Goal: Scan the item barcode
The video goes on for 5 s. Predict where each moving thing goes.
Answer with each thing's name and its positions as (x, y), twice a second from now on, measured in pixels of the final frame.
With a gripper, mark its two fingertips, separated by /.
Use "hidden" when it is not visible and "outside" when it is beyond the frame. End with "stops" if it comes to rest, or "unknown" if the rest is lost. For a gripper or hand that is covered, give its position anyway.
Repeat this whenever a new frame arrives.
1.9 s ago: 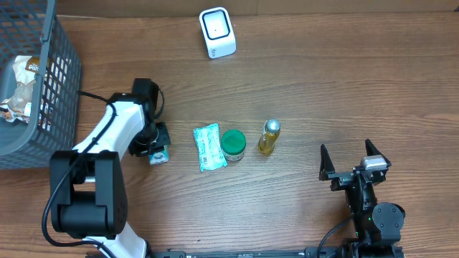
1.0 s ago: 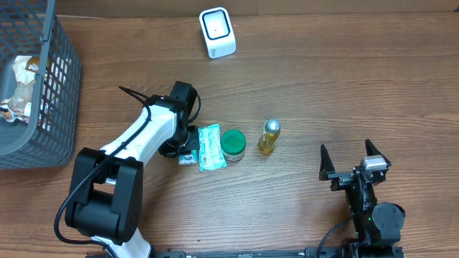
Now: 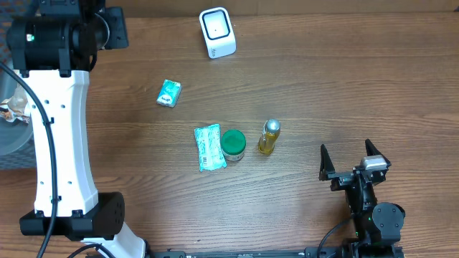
robot's left gripper: (96, 30)/(120, 28) (72, 24)/(113, 21) outside outside/(0, 69) (5, 91)/(41, 84) (21, 102)/(52, 98) (18, 104)/(53, 99) (14, 102)/(48, 93) (21, 105)/(54, 97) (22, 110)/(51, 106) (31, 110)/(39, 108)

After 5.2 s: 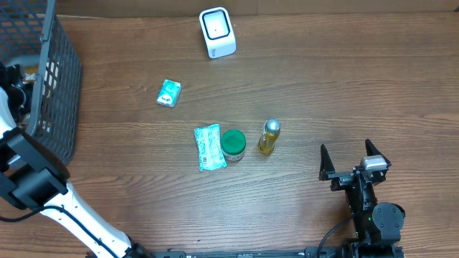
robot's left gripper: (33, 104)/(39, 101) outside outside/(33, 79) (25, 104)/(57, 95) (33, 105)/(49, 100) (36, 104)/(41, 102) (6, 73)/(8, 72) (1, 107)/(32, 84) (18, 113)/(49, 95) (27, 124)/(54, 110) (35, 123)/(41, 120)

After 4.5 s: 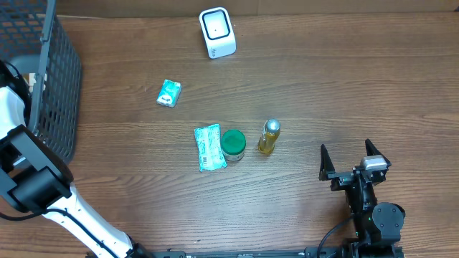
beige and brown snack pouch: (21, 103) (21, 104) (19, 93) (18, 81) (32, 50) (109, 89) (164, 130) (166, 141) stops
robot's left gripper: (27, 125)/(53, 111) (35, 123)/(41, 119) (41, 103)/(46, 100) outside (5, 49)/(12, 45) (132, 101)/(138, 99) (166, 141)/(172, 139) (158, 152)/(185, 143) (155, 131)/(190, 123) (96, 88)/(141, 80) (36, 105)/(86, 87)

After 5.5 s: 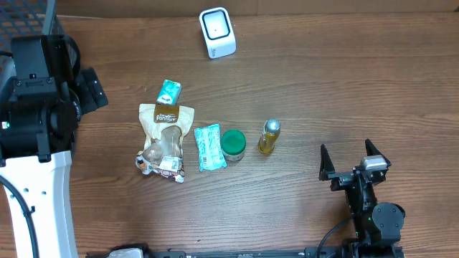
robot's right gripper: (325, 146)/(365, 141) (325, 146)/(365, 141) (325, 146)/(365, 141) (325, 146)/(365, 141) (325, 146)/(365, 141) (325, 146)/(364, 140) (322, 149)/(358, 145) (352, 154)/(397, 146) (360, 128)/(405, 124) (337, 99)/(376, 106) (335, 108)/(358, 114)

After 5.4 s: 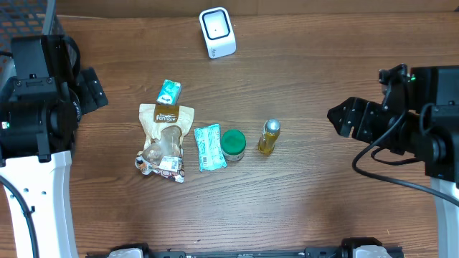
robot's right gripper: (331, 116)/(361, 124) (311, 124)/(343, 129) (277, 124)/(311, 127) (262, 119)/(299, 124) (260, 121)/(293, 126) (261, 126)/(289, 129) (265, 124)/(293, 129) (263, 122)/(290, 126) (266, 128)/(287, 131) (266, 127)/(287, 130) (267, 128)/(283, 130)

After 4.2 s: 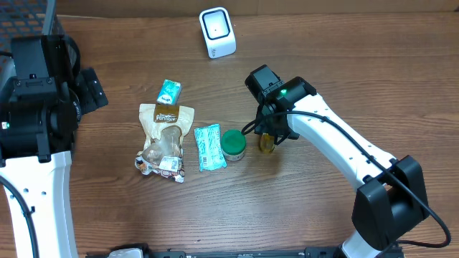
yellow bottle with silver cap: (269, 137) (269, 137) (271, 139) (271, 136) (260, 126) (242, 127) (224, 129) (214, 132) (208, 132) (206, 132) (208, 138)
robot's right gripper: (266, 128)/(287, 131) (266, 127)/(286, 130) (269, 129)/(281, 130) (274, 126)/(287, 128) (255, 109)/(265, 113) (239, 110)/(249, 115) (234, 113)/(243, 118) (226, 119)/(234, 123) (221, 116)/(229, 121) stops

